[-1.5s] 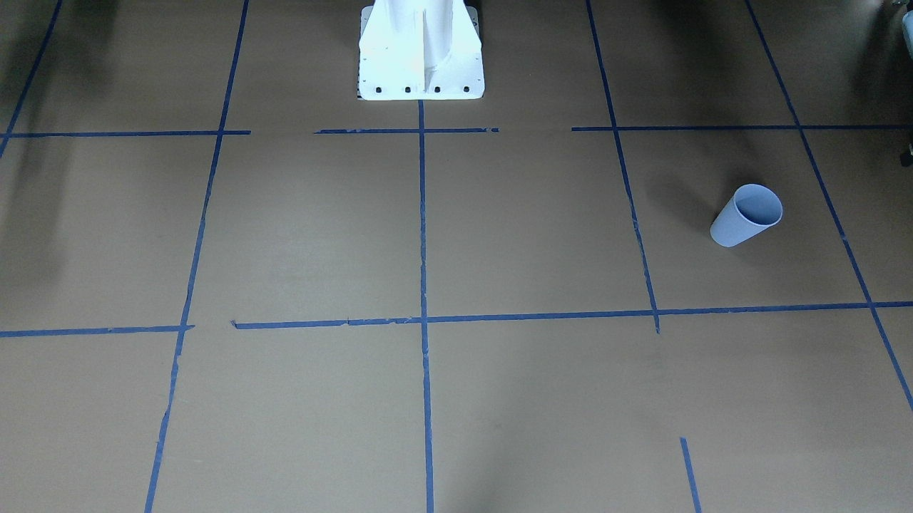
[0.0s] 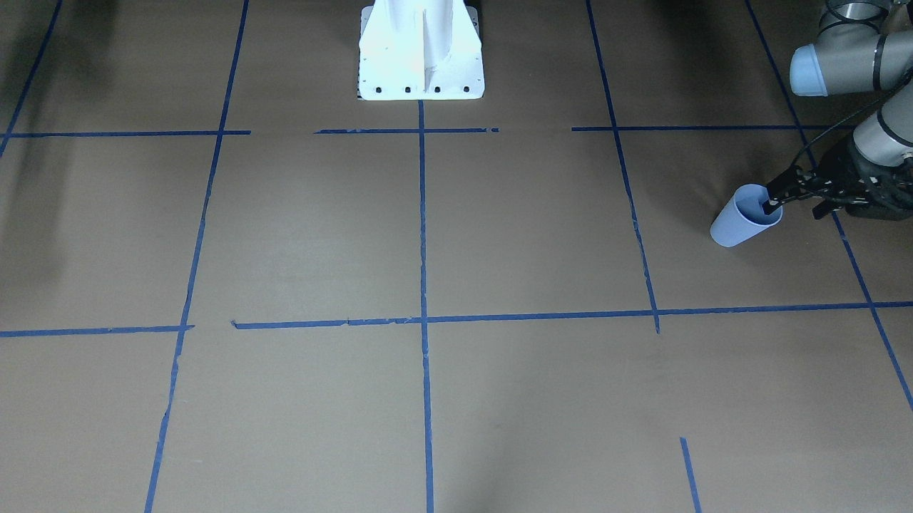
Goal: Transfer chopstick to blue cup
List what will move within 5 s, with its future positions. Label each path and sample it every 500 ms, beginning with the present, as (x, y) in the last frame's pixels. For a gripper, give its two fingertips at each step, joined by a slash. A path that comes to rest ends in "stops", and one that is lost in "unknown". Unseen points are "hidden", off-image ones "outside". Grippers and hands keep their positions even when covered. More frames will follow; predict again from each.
blue cup: (746, 215) (746, 215) (712, 210) (674, 204) (588, 207) (470, 228) (430, 244) (424, 245) stops
robot's left gripper: (815, 215)/(767, 210) (795, 216)/(759, 215) (768, 217)/(765, 216) (725, 206)/(722, 206) (574, 201)/(571, 201) (471, 232)/(468, 233) (446, 243)/(444, 243) (452, 240)/(433, 241) (499, 221)/(446, 219) (684, 238)/(627, 223) (872, 231)/(815, 214)

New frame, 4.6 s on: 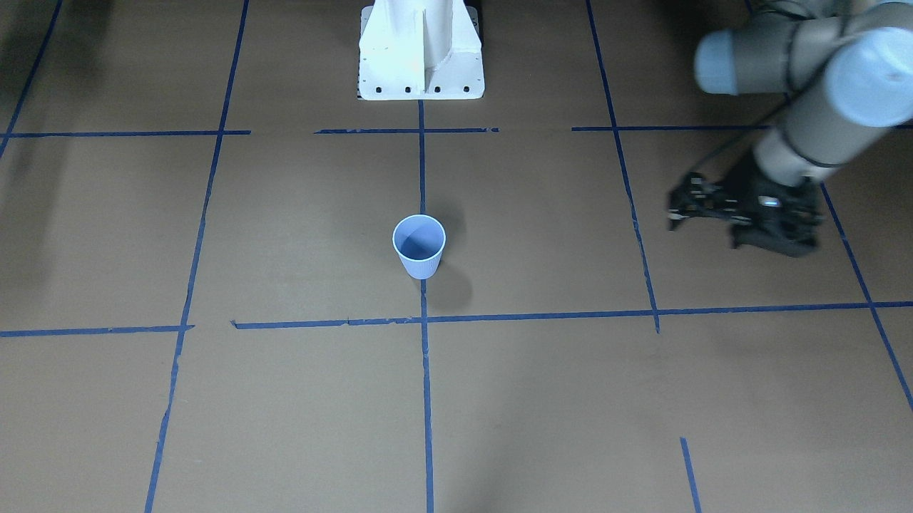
robot's left gripper: (712, 241)/(655, 225) (883, 226)/(827, 210) outside/(886, 200) outside/(889, 199) outside/(889, 199) outside/(889, 198) outside/(890, 197) outside/(889, 197) outside/(889, 197) outside/(889, 193) outside/(911, 179)

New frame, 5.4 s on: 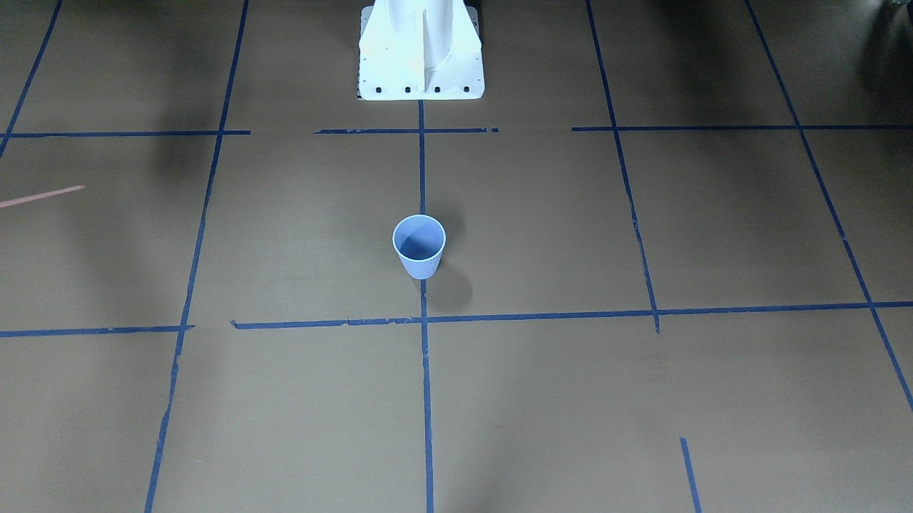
pink chopstick: (34, 197) (180, 208) (327, 220) (401, 230) (406, 240) (404, 245) (403, 249) stops
robot's right gripper: outside (184, 231)/(178, 231) (319, 243)/(314, 241) (365, 258)/(361, 254) (366, 261)/(362, 257) (366, 260)/(362, 257) (377, 266)/(357, 252) (383, 268)/(331, 242) (280, 282)/(220, 267) (121, 296)/(54, 295) outside

